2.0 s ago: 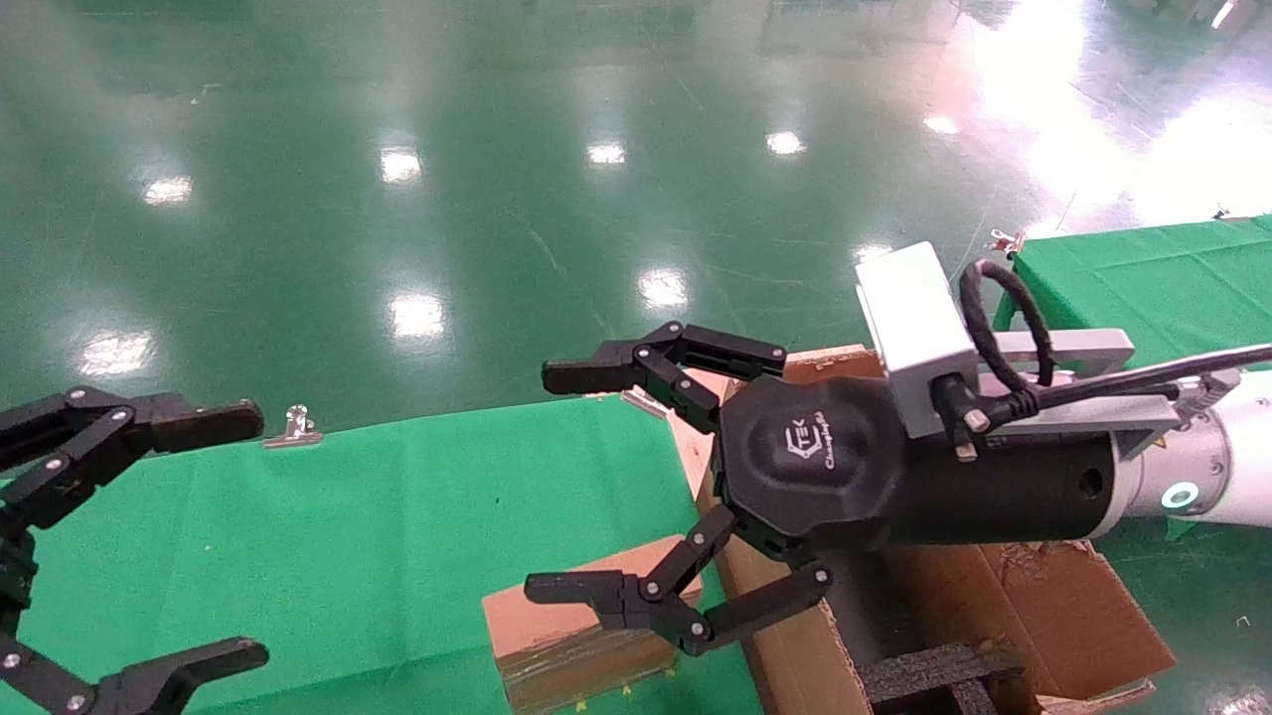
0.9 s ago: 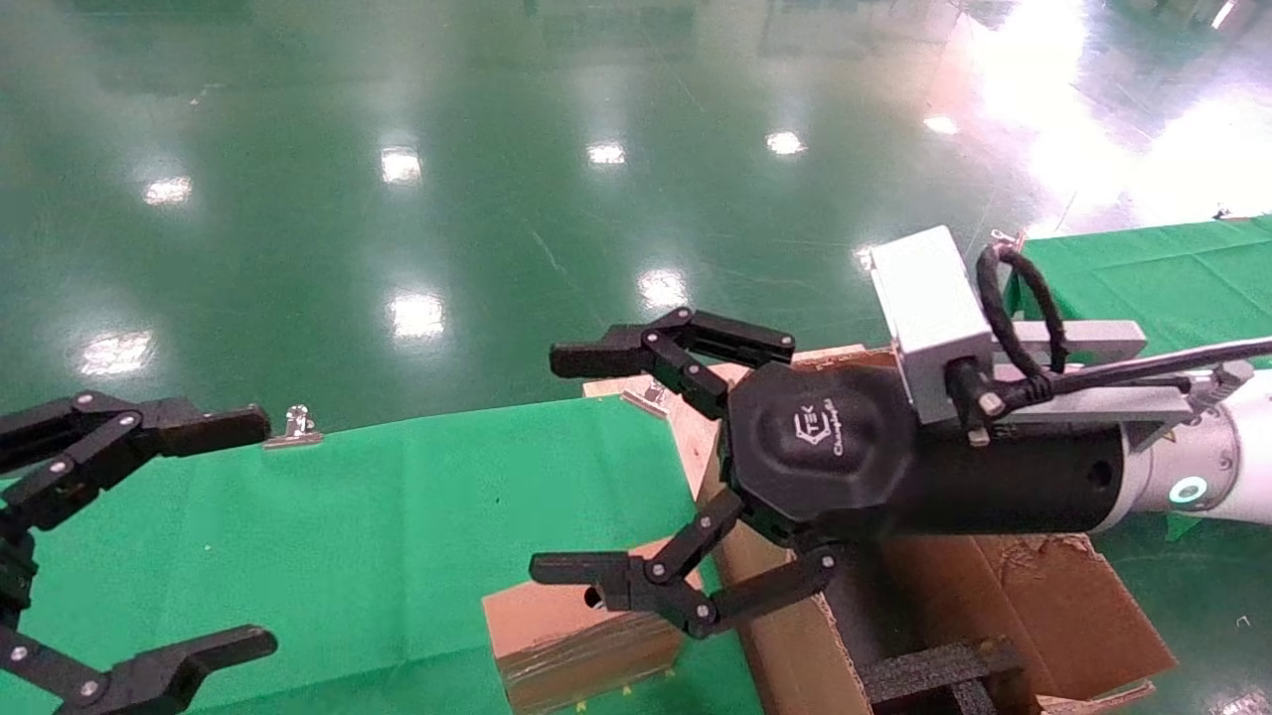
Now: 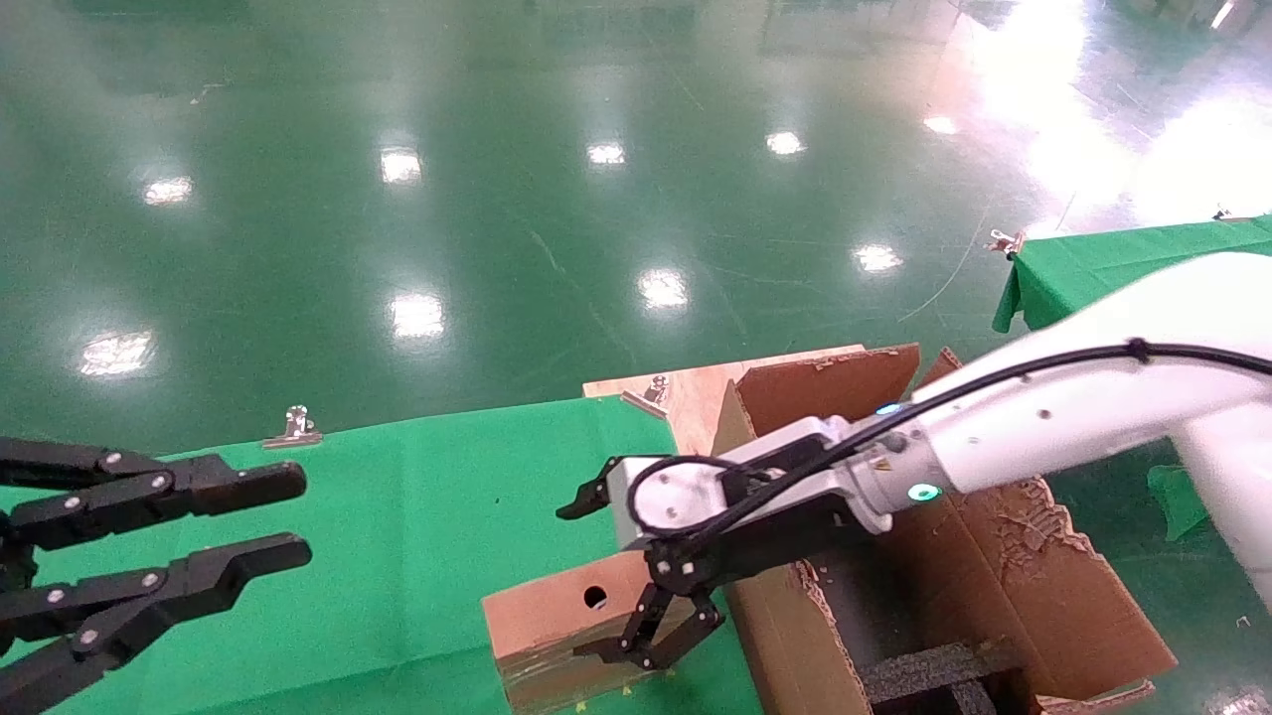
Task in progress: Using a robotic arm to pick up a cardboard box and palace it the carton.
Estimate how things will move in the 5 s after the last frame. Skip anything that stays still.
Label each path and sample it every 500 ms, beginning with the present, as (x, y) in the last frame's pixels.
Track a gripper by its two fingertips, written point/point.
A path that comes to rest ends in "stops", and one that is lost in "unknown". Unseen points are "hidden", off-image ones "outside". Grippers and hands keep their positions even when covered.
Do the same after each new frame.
small cardboard box with hole: (590, 626) (590, 626) (590, 626) (590, 626) (592, 624) (576, 536) (685, 460) (794, 384) (900, 337) (996, 405) (1006, 424)
robot's left gripper: (203, 569)/(200, 493) (208, 537)/(207, 519) (208, 533)/(208, 523) (207, 550)/(204, 507) (192, 597)/(187, 472) (166, 640)/(162, 448) (157, 651)/(155, 443) stops
robot's right gripper: (580, 633)/(565, 524) (620, 634)/(585, 541) (632, 630)/(592, 542) (625, 625)/(591, 549) (612, 612)/(592, 567) (610, 529)/(600, 508) (647, 374)/(638, 354) (752, 335)/(744, 315) (934, 333)/(929, 314) (1039, 399)/(1035, 381) (1038, 415)/(1038, 398)

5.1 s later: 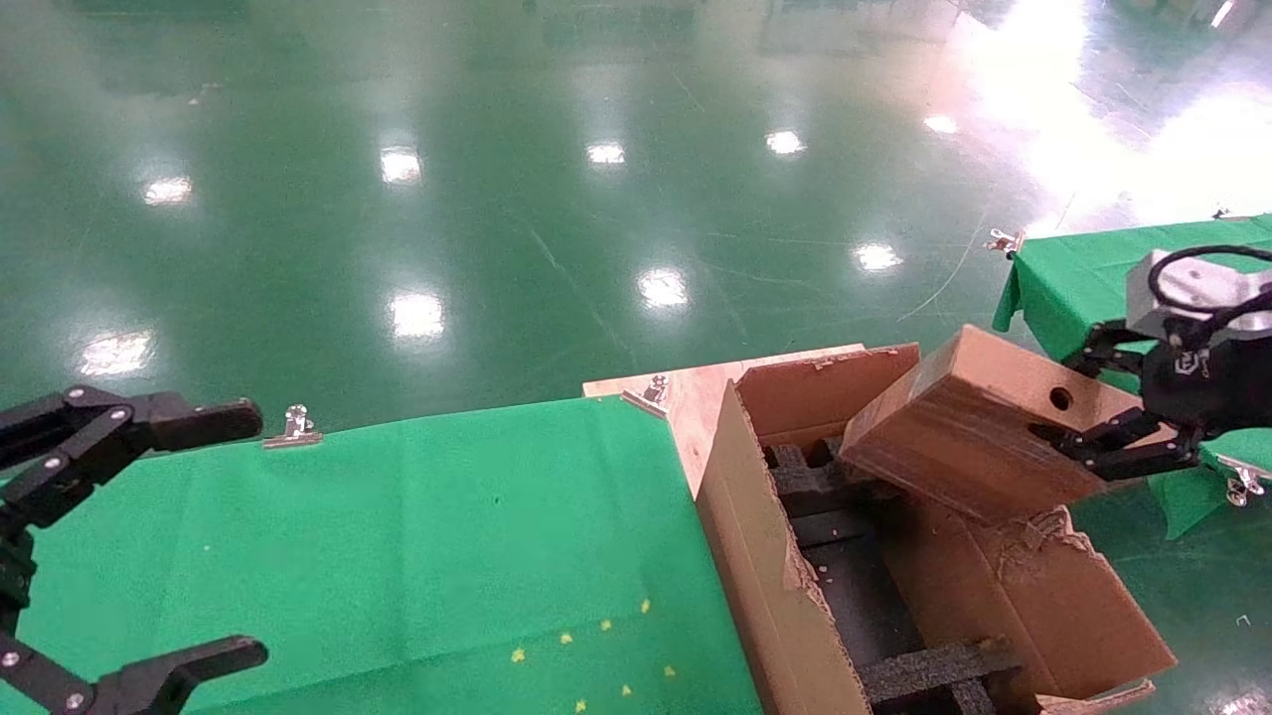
small cardboard box with hole: (1004, 425) (1027, 450) (1035, 470) (1021, 483) (1005, 503) (992, 523) (975, 534) (965, 542) (957, 553) (952, 562) (948, 563)
robot's right gripper: (1036, 419)/(1038, 403) (1053, 433)/(1061, 425) (1065, 444)/(1075, 438) (1052, 454)/(1063, 451) (1024, 483)/(1035, 480) (1004, 502)/(1014, 498) (981, 511)/(991, 508) (962, 522)/(972, 518) (953, 543)/(962, 538) (942, 558)/(951, 554) (938, 557)/(950, 550)

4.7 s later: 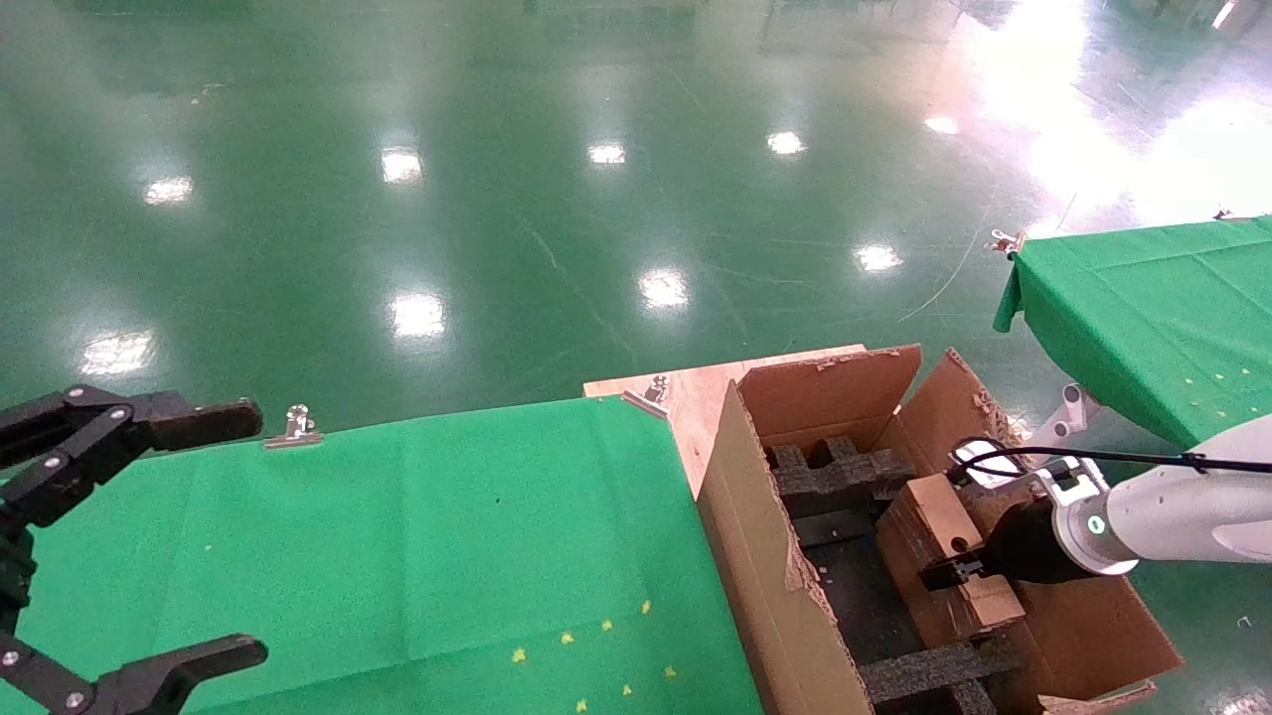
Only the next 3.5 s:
small cardboard box with hole: (950, 564) (946, 562) (924, 580) stops
robot's right gripper: (940, 561)/(950, 556) (935, 549)/(953, 540) (927, 525)/(965, 504) (898, 425)/(949, 392) (774, 317)/(821, 263) (719, 318)/(764, 255) (639, 359)/(676, 284) (562, 415)/(591, 319)

